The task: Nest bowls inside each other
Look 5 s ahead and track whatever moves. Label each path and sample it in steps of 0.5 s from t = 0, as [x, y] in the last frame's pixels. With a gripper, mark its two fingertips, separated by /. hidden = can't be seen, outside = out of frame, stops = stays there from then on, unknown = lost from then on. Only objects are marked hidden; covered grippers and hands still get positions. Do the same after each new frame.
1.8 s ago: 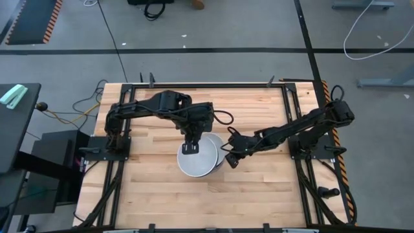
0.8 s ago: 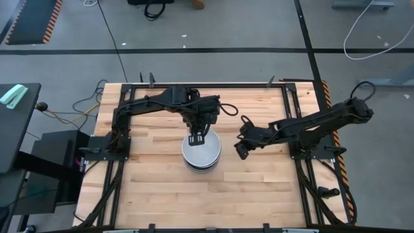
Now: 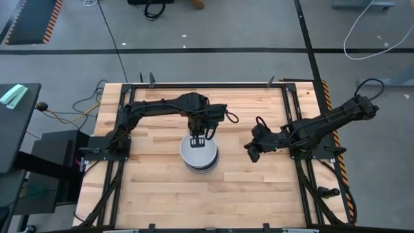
robot's left gripper: [199, 132]/[199, 133] [202, 131]/[202, 132] [210, 126]/[210, 130] [221, 120]/[221, 124] [189, 90]/[188, 94] [161, 73]/[161, 76] [127, 70]/[128, 71] [107, 70]/[107, 71] [84, 49]/[84, 50] [95, 60]/[95, 61] [112, 76]/[112, 78]
robot's right gripper: [245, 147]/[245, 147] [245, 147]/[245, 147] [244, 147]/[245, 147] [238, 137]/[238, 136] [278, 98]/[278, 98] [301, 80]/[301, 80] [299, 83]/[299, 83] [301, 83]/[301, 82] [301, 82]/[301, 82] [304, 79]/[304, 79] [304, 77]/[304, 77]

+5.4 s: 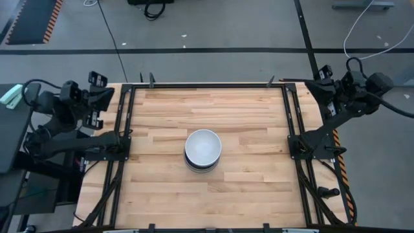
robot's left gripper: [115, 87]/[115, 88] [112, 95]/[112, 95] [116, 97]/[116, 97] [120, 104]/[120, 104] [130, 106]/[130, 107] [138, 109]/[138, 110] [142, 110]/[142, 111] [145, 112]/[145, 112] [142, 111]/[142, 111] [153, 117]/[153, 117] [160, 123]/[160, 123]
robot's right gripper: [303, 84]/[303, 84] [317, 79]/[317, 78] [302, 98]/[302, 98] [292, 109]/[292, 109] [286, 115]/[286, 115] [283, 119]/[283, 119] [294, 117]/[293, 116] [288, 119]/[288, 119] [288, 119]/[287, 118] [277, 127]/[277, 127] [266, 136]/[266, 136]

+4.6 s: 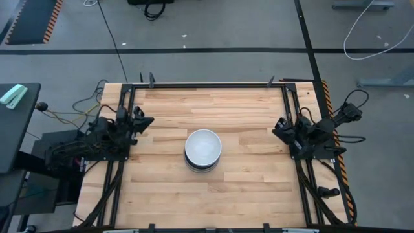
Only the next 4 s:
robot's left gripper: [154, 118]/[154, 118] [160, 124]/[160, 124] [162, 128]/[162, 128] [162, 128]/[162, 128] [165, 131]/[165, 131] [165, 128]/[165, 128] stops
robot's right gripper: [273, 130]/[273, 130] [264, 138]/[264, 138] [261, 151]/[261, 151] [262, 156]/[262, 156] [260, 158]/[260, 158] stops

